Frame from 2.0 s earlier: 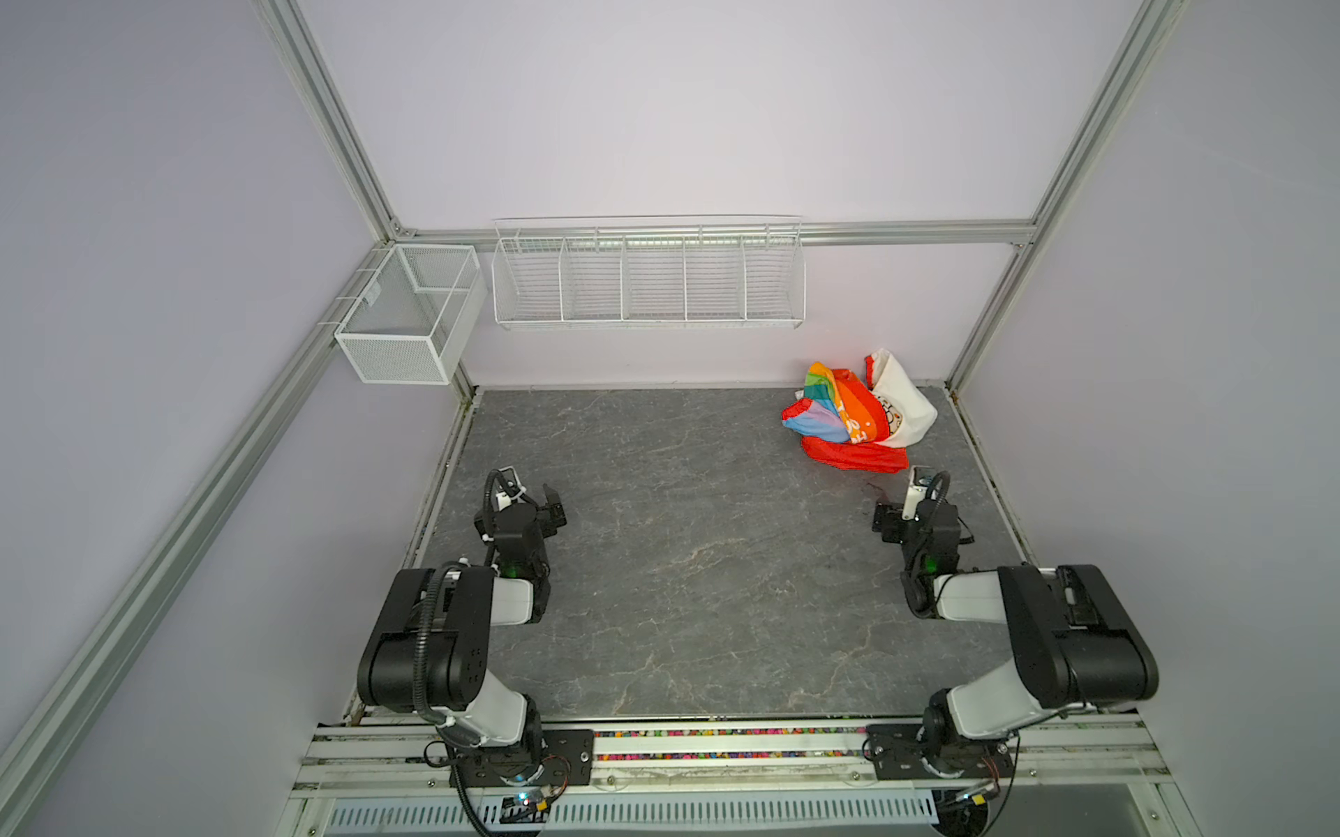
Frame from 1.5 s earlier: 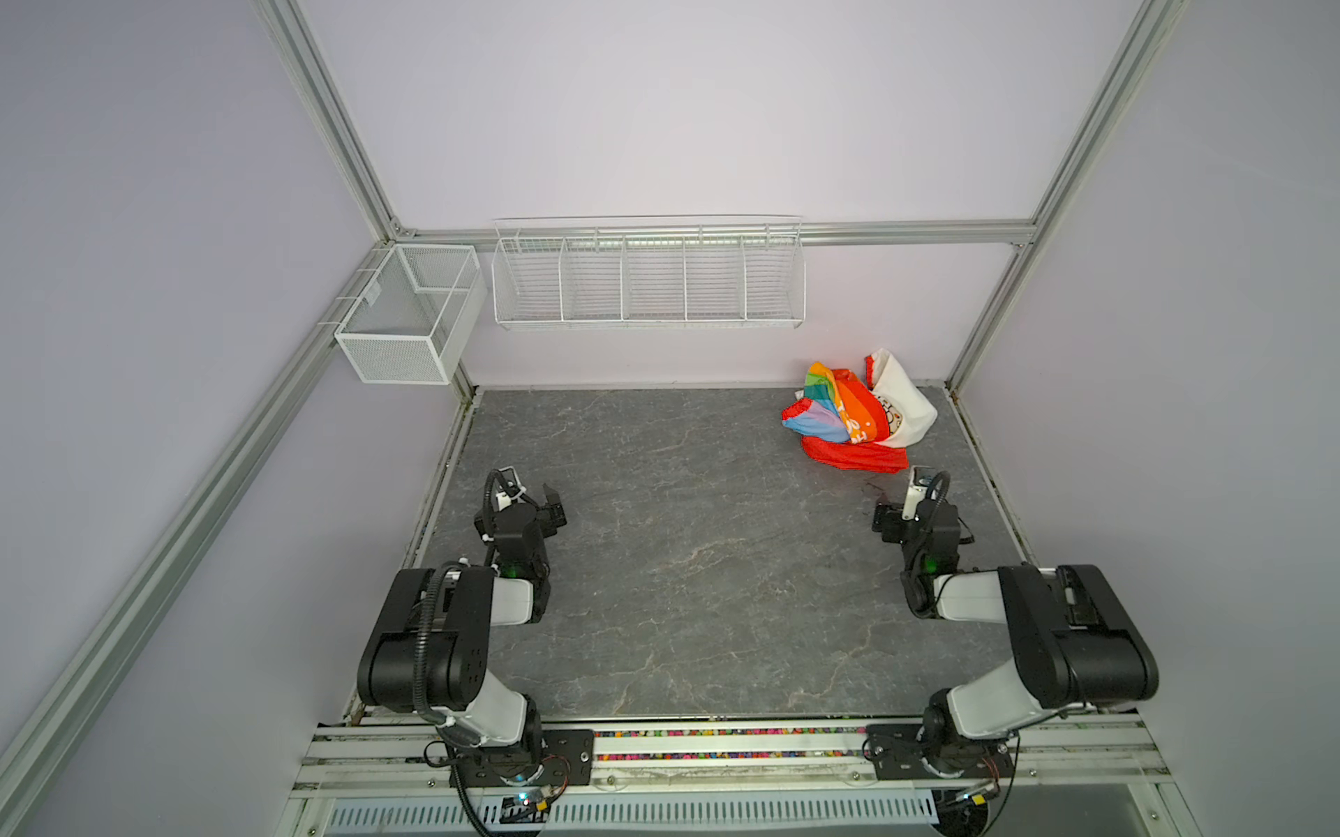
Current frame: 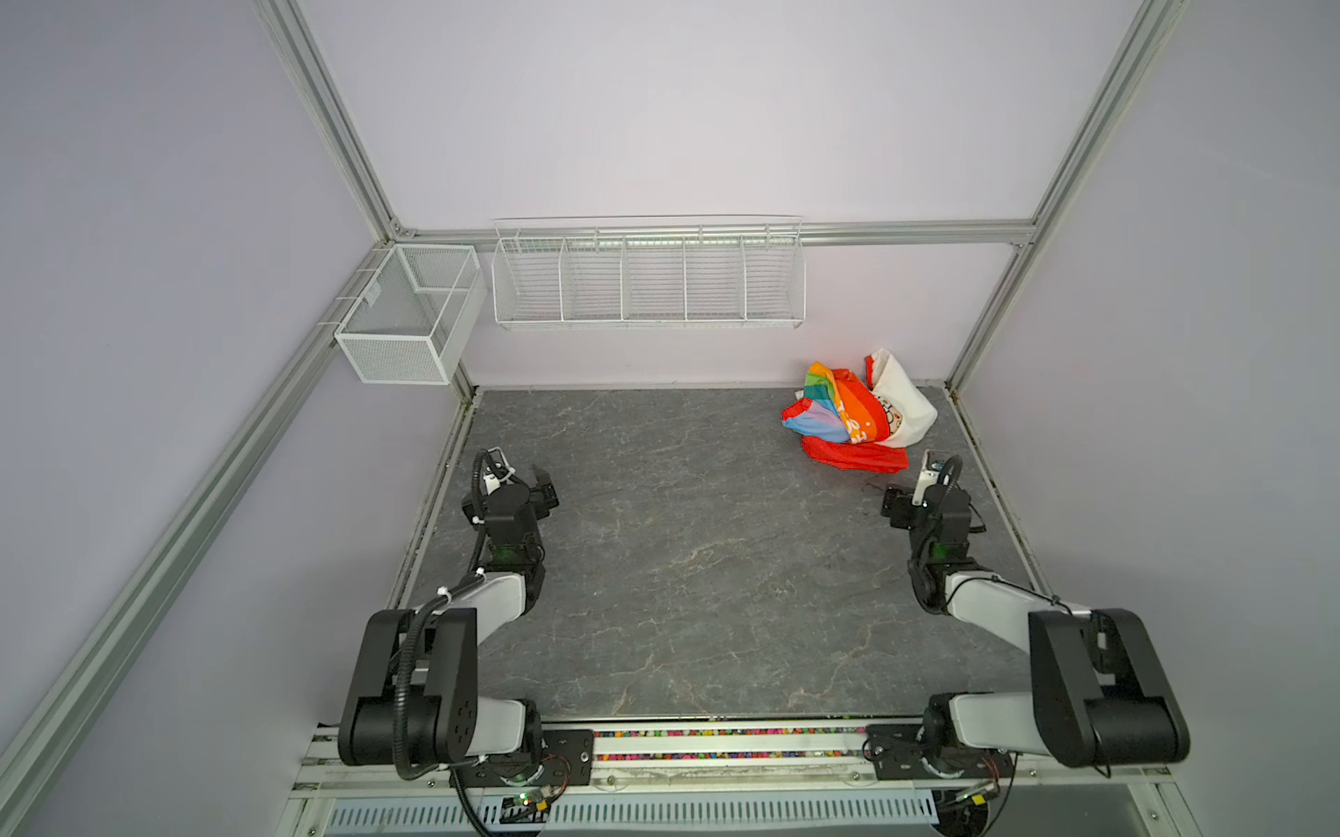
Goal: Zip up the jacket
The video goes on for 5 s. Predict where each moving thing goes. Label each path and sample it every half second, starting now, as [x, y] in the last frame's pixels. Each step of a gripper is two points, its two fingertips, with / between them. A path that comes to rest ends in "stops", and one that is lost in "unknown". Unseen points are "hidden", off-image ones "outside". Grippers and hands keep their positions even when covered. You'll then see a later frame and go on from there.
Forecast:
rainbow and white jacket with red hood: [861, 416] [861, 416] [861, 416] [861, 416] [861, 416] [859, 418] [843, 429] [795, 459] [763, 496] [750, 519] [740, 537]
left gripper: [505, 469]/[536, 465] [497, 457]/[527, 477] [509, 457]/[533, 492] [561, 479]/[567, 513] [587, 524]/[582, 555] [601, 534]/[590, 566] [606, 528]/[594, 559] [623, 519]/[610, 548] [639, 512]/[625, 539] [645, 520]/[632, 546] [648, 531]/[636, 557]
right gripper: [886, 490]/[913, 490] [899, 470]/[919, 453] [887, 452]/[901, 425] [821, 439]/[833, 412] [797, 451]/[799, 426] [801, 447]/[801, 431] [789, 449]/[788, 440] [744, 485]/[742, 476] [713, 534]/[711, 525] [708, 549]/[704, 534] [709, 556]/[703, 533]

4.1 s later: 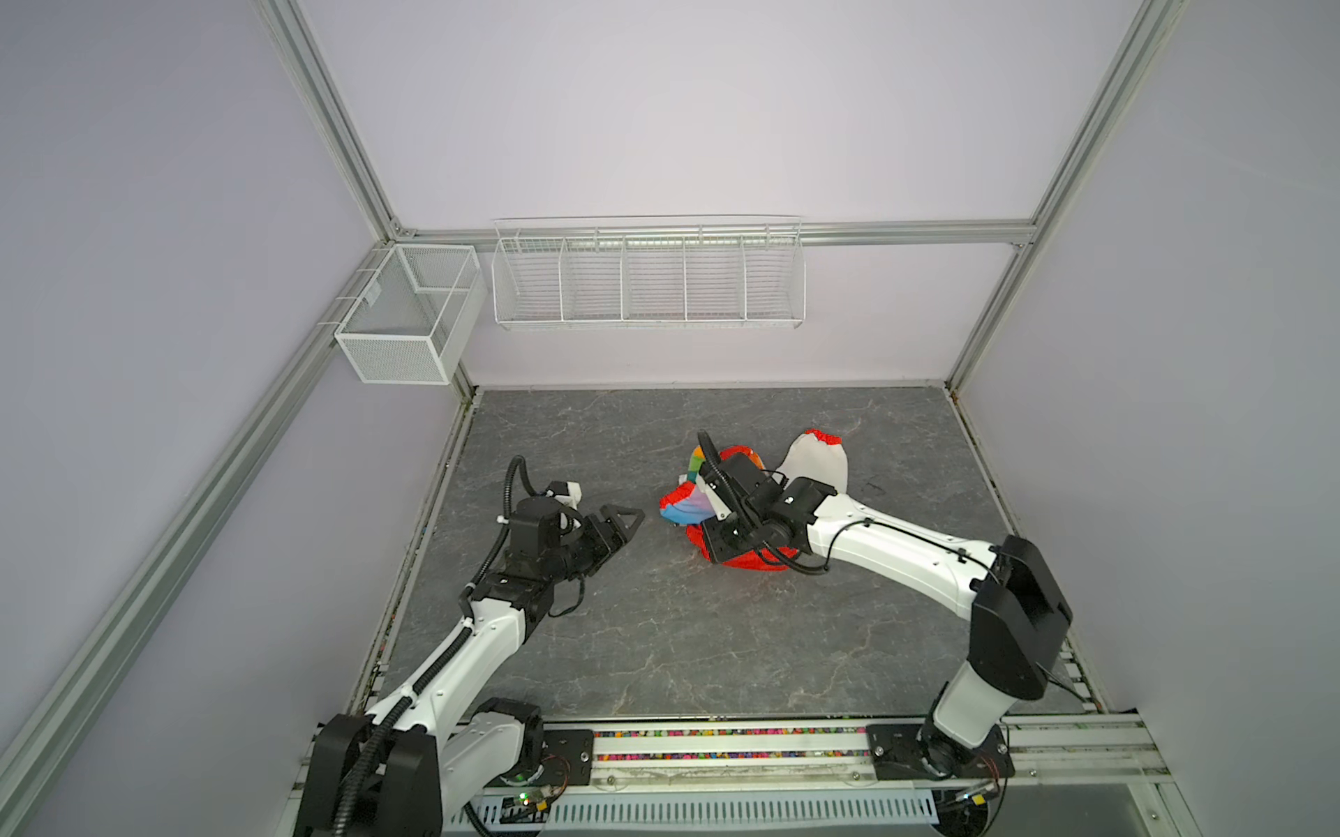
rainbow and white jacket with red hood: [758, 504] [748, 522] [738, 540] [731, 555] [731, 555] [730, 556] [735, 552] [747, 545] stops
left gripper: [643, 511]/[628, 538] [646, 522]/[633, 548] [649, 533]/[637, 559] [653, 543]/[643, 568] [660, 545]/[651, 565] [657, 541]/[650, 558] [659, 533]/[652, 552] [673, 531]/[666, 554] [685, 546]/[680, 561] [679, 543]/[675, 551] [669, 532]/[667, 540]
right gripper: [708, 544]/[706, 536] [708, 551]/[704, 534] [709, 558]/[703, 533] [706, 562]/[698, 531] [706, 551]/[698, 527] [722, 526]/[719, 513] [749, 501]/[749, 492] [774, 494]/[774, 482] [775, 512]/[773, 488] [755, 516]/[752, 493] [744, 498]/[742, 489]

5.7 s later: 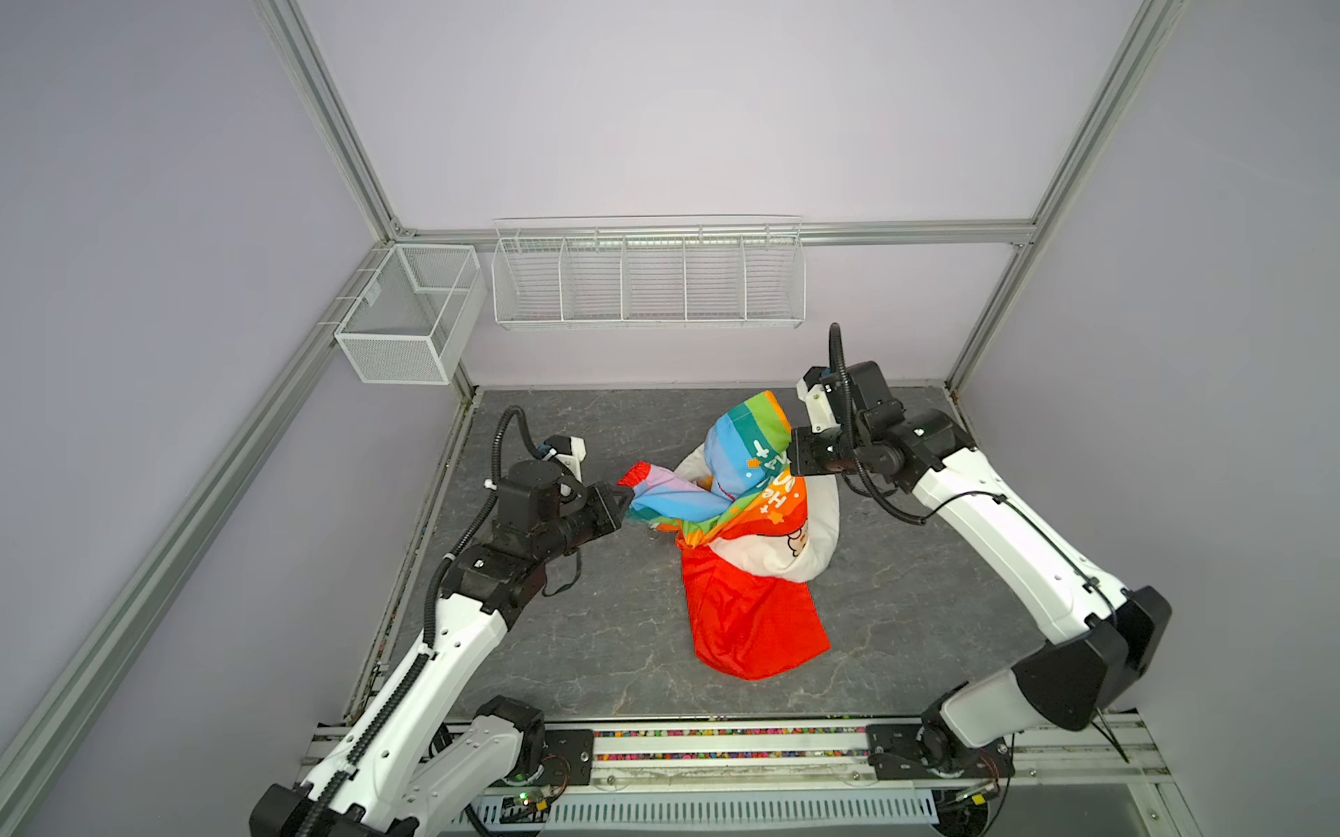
rainbow and white jacket with red hood: [750, 529] [769, 522] [759, 523] [737, 530] [724, 533] [719, 534] [718, 533] [714, 531] [714, 531] [715, 525] [716, 515]
left gripper: [632, 492]/[630, 500] [614, 482]/[612, 491] [594, 488]/[592, 496] [581, 479]/[580, 487] [564, 476]/[563, 484] [571, 488]/[569, 504] [647, 539]/[644, 570] [736, 609]/[730, 634] [743, 618]/[740, 632] [751, 589]/[749, 598] [725, 523]/[722, 531]
right gripper: [791, 454]/[791, 446] [817, 423]/[817, 414] [797, 420]/[801, 401] [770, 488]/[774, 460] [767, 537]/[767, 508] [778, 556]/[777, 526] [795, 546]/[796, 515] [799, 548]/[802, 517] [804, 547]/[806, 515] stops

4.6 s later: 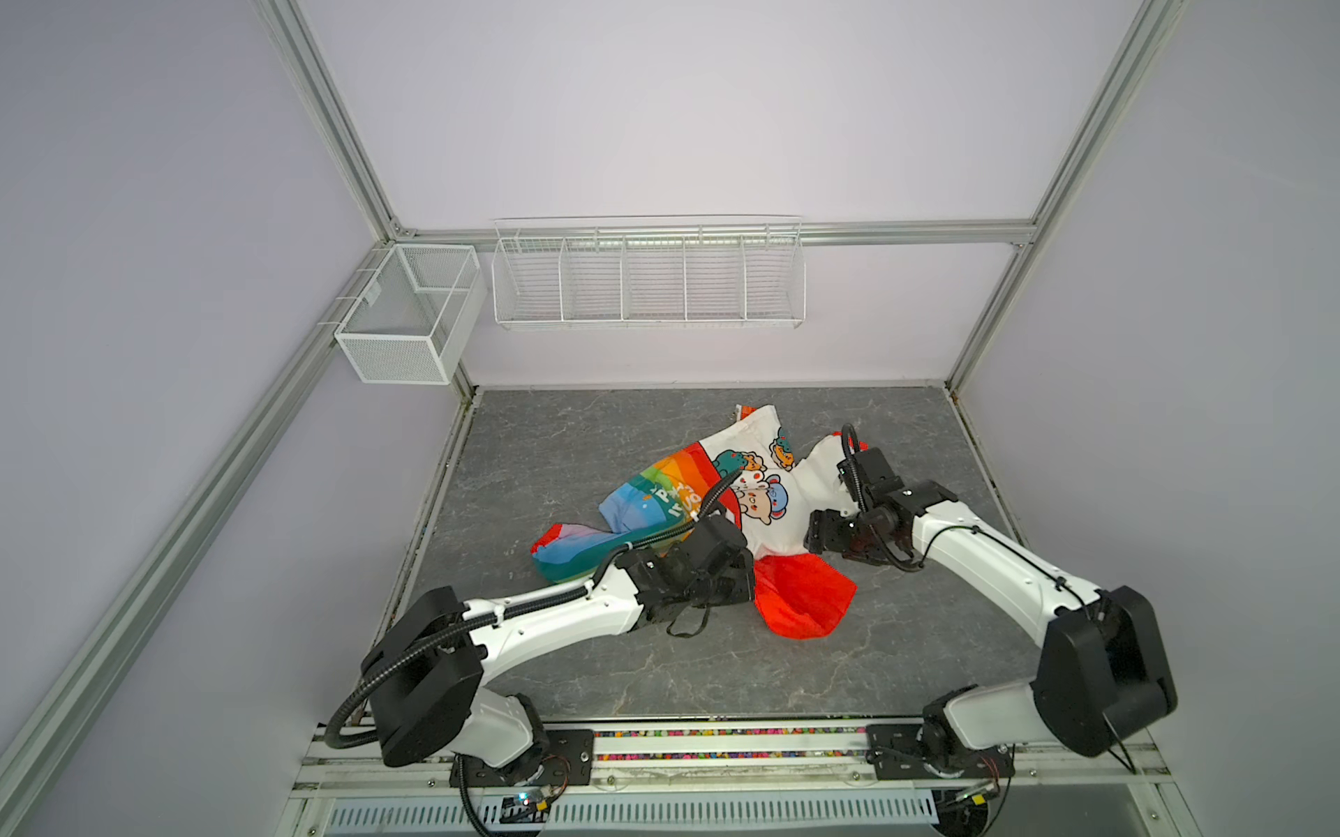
rainbow and white jacket with red hood: [716, 521] [716, 513] [707, 512] [697, 511] [690, 514] [707, 521] [722, 511] [726, 508] [742, 498] [791, 486] [776, 507]
left gripper: [754, 573]/[752, 582] [714, 504]/[712, 513] [702, 491]/[700, 499] [689, 478]/[689, 486] [672, 477]/[670, 503] [678, 501]/[667, 537] [699, 548]/[681, 586] [702, 559]/[688, 588] [705, 550]/[699, 562] [737, 525]/[733, 533] [712, 507]/[709, 516]
right gripper: [806, 546]/[808, 515] [800, 534]/[808, 504] [765, 543]/[766, 514] [729, 553]/[724, 523] [737, 514]/[735, 500] [751, 454]/[751, 444] [762, 426]/[762, 416] [768, 423]/[768, 412] [785, 416]/[785, 406] [850, 401]/[851, 390] [809, 410]/[810, 400]

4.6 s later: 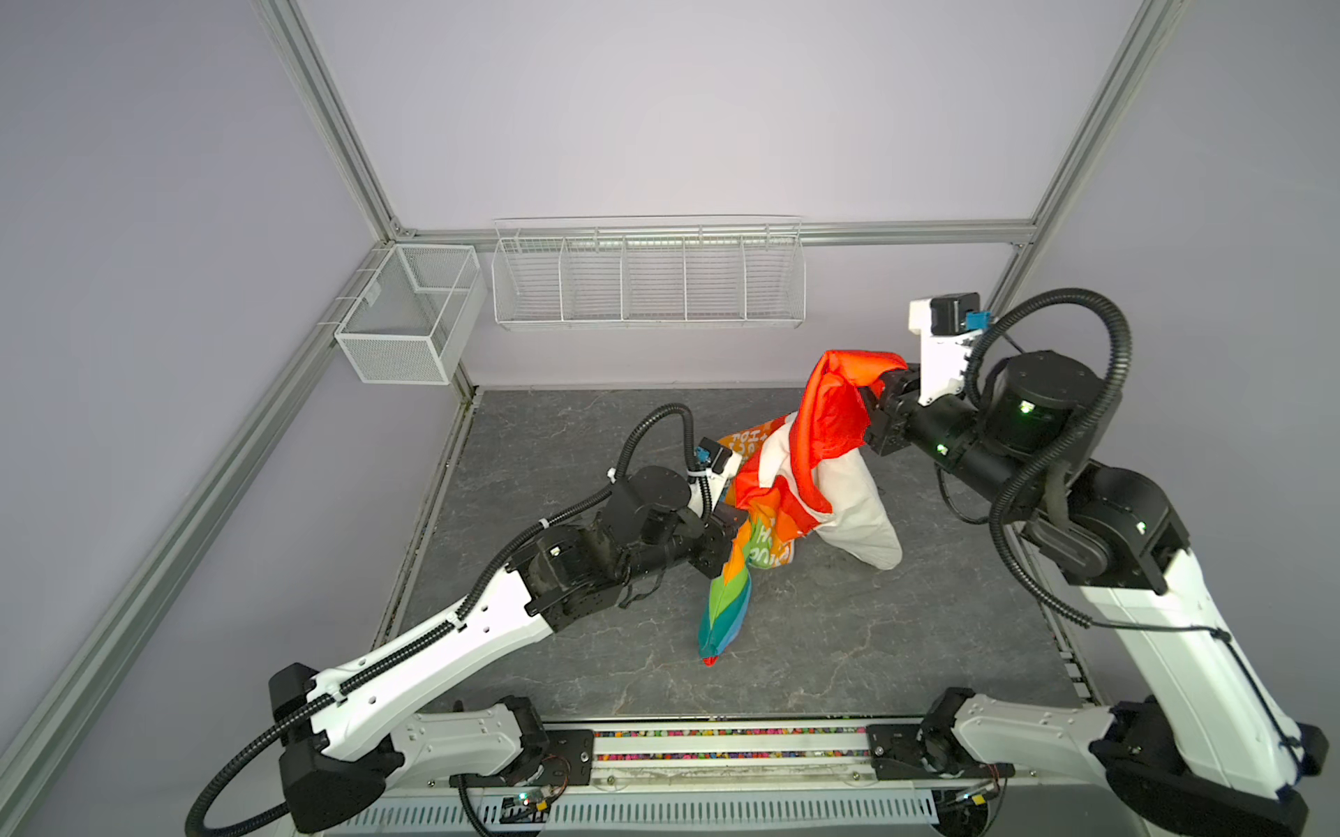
rainbow and white jacket with red hood: [802, 483] [769, 513] [737, 542] [715, 545] [708, 552] [708, 552] [709, 551] [717, 545] [725, 539] stops
left gripper: [745, 519]/[741, 527] [704, 504]/[700, 513] [662, 490]/[660, 498] [625, 502]/[623, 513] [620, 502]/[616, 525] [660, 525]/[653, 546] [671, 514]/[667, 524] [666, 501]/[663, 510] [662, 488]/[660, 497] [670, 466]/[667, 474] [683, 443]/[677, 457]
right gripper: [865, 398]/[867, 387] [795, 413]/[796, 403] [724, 429]/[724, 418] [692, 441]/[692, 429] [741, 490]/[737, 462] [737, 524]/[736, 501] [744, 517]/[744, 507] [766, 497]/[766, 489] [790, 467]/[790, 459] [812, 449]/[812, 441] [836, 447]/[840, 432]

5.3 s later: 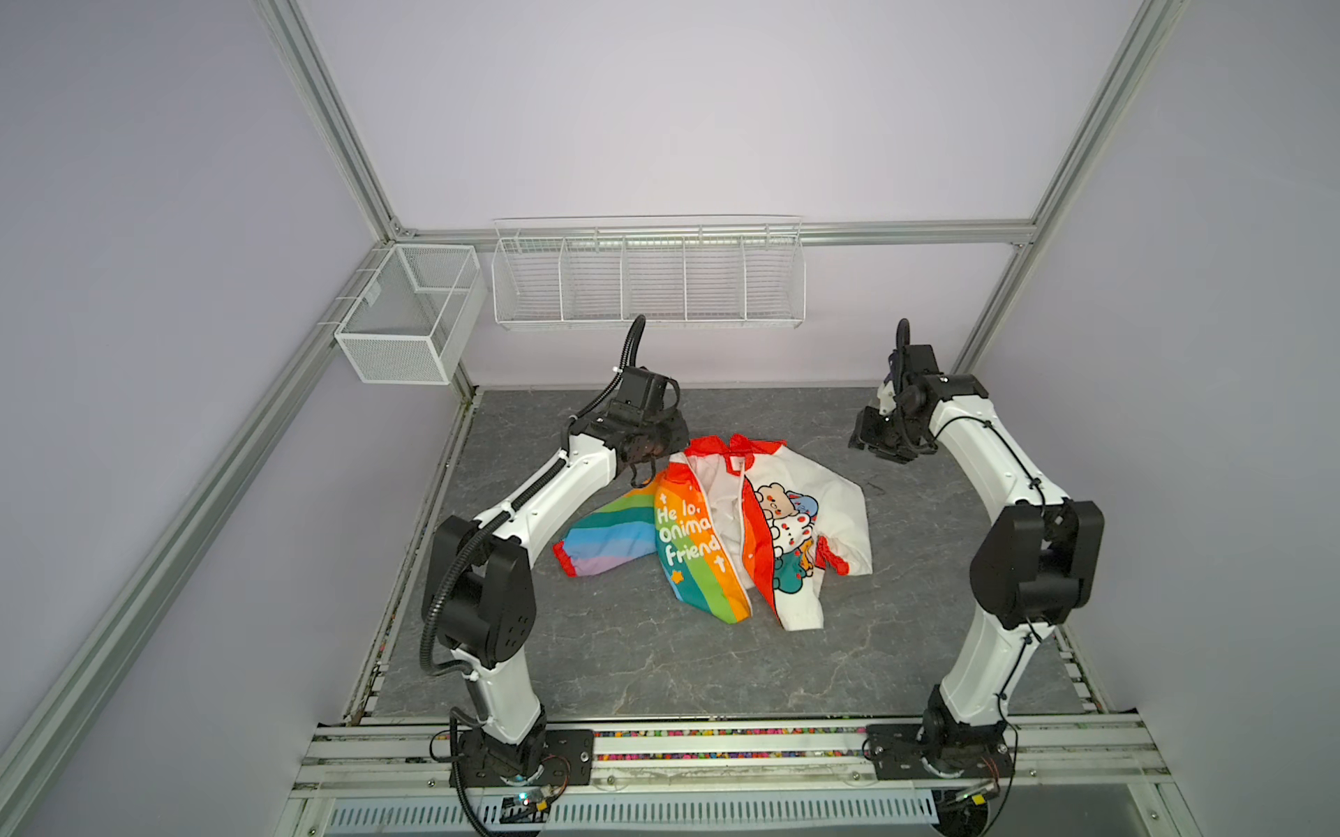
rainbow and white jacket with red hood: [729, 525] [729, 525] [729, 525] [729, 525] [729, 525] [729, 525] [729, 525] [718, 524] [708, 526] stops
left gripper: [689, 429]/[680, 452] [664, 481]/[656, 506] [686, 545]/[675, 569] [693, 563]/[685, 578] [687, 571]/[683, 580] [680, 580]/[676, 588] [685, 573]/[680, 582] [667, 558]/[663, 567] [651, 547]/[646, 562] [656, 544]/[649, 567] [735, 562]/[723, 586]
right gripper: [850, 446]/[861, 421] [812, 488]/[819, 459] [789, 523]/[794, 493] [790, 529]/[792, 510] [799, 529]/[799, 517] [819, 525]/[819, 515] [827, 531]/[827, 517] [814, 554]/[815, 536] [796, 569]/[799, 550] [784, 575]/[787, 557] [796, 563]/[796, 548]

